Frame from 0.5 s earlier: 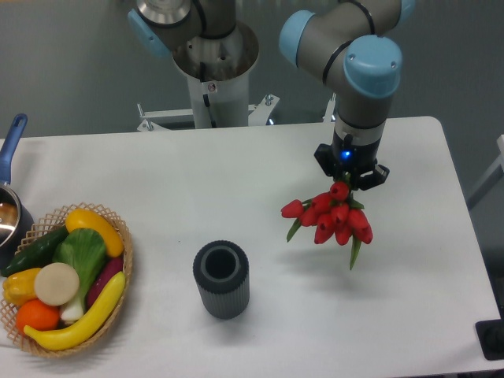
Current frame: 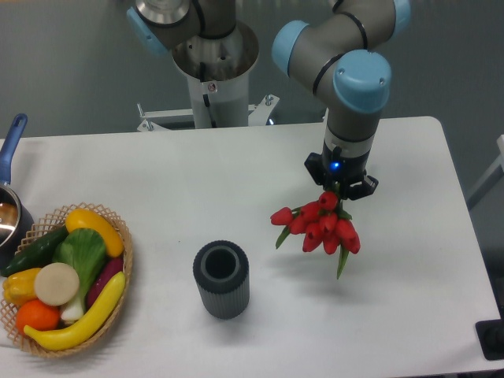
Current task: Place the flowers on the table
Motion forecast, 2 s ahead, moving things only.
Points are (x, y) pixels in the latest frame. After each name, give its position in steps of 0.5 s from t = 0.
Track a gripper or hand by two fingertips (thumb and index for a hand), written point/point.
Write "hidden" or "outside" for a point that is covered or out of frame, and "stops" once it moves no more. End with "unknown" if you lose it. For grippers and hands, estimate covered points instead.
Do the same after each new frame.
red tulip bouquet: (322, 221) (305, 243) (294, 263) (301, 272) (301, 272)
dark gray ribbed vase: (222, 280) (222, 280) (222, 280) (211, 268) (186, 242)
robot gripper: (334, 195)/(343, 198) (315, 218)/(325, 221) (297, 234)/(316, 241) (293, 229)/(336, 246) (308, 223)/(353, 242)
human hand: outside outside (185, 336)/(233, 329) (185, 311)/(231, 304) (167, 320)/(192, 307)

